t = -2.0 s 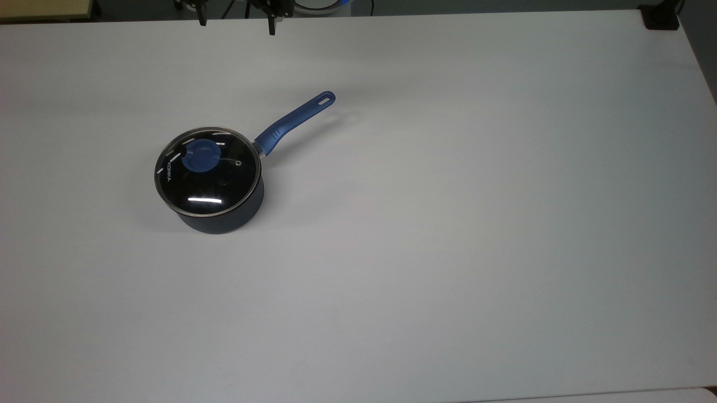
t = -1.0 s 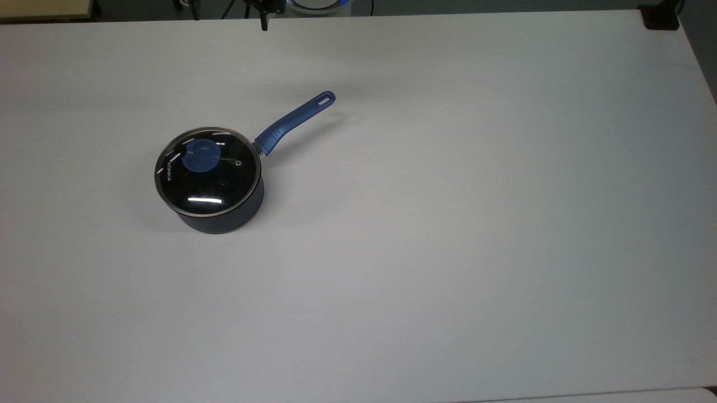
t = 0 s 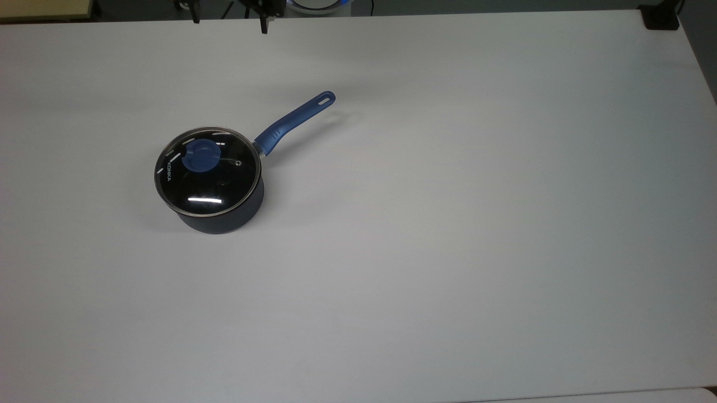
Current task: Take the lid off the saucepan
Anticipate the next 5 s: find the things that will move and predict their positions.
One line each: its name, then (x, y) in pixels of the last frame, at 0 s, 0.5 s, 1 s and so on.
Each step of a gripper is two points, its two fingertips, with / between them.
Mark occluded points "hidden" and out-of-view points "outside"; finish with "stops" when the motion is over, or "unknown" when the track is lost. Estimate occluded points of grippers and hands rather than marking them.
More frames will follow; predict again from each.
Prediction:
black two-finger gripper: (196, 22)/(264, 32) (195, 44)/(263, 54) (163, 101)/(229, 112) (159, 136)/(227, 145) (165, 156)/(232, 160) (169, 165)/(231, 165) (177, 165)/(221, 165) (180, 166)/(218, 165) (181, 166)/(219, 165) (183, 163)/(221, 163) (175, 152)/(214, 151)

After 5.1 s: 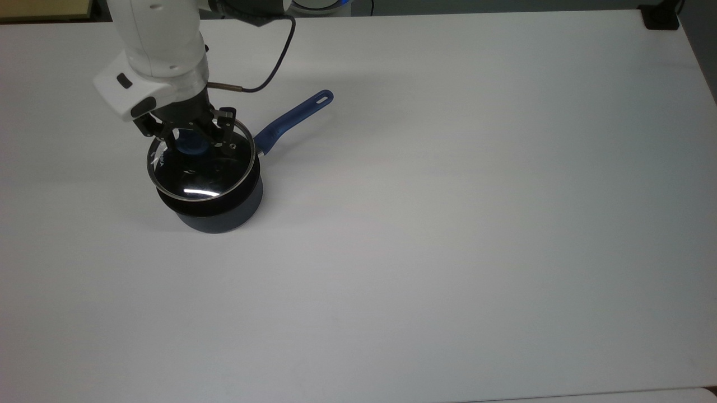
glass lid with blue knob: (201, 156) (235, 148) (293, 142) (357, 142) (383, 148) (391, 153) (399, 153) (401, 154) (396, 151) (384, 142) (377, 136)
black two-finger gripper: (174, 150)/(213, 149) (209, 142)/(249, 141) (269, 137)/(309, 139) (335, 140)/(376, 140) (365, 147)/(403, 146) (374, 154)/(410, 153) (384, 154)/(419, 155) (386, 154)/(421, 156) (381, 151)/(416, 153) (370, 142)/(405, 143) (361, 135)/(400, 136)

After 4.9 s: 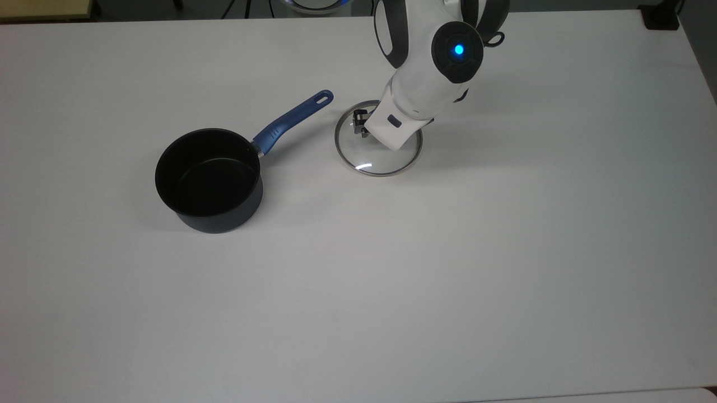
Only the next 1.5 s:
black two-finger gripper: (364, 137)/(399, 138) (352, 131)/(404, 132) (319, 108)/(380, 109) (287, 85)/(347, 85)

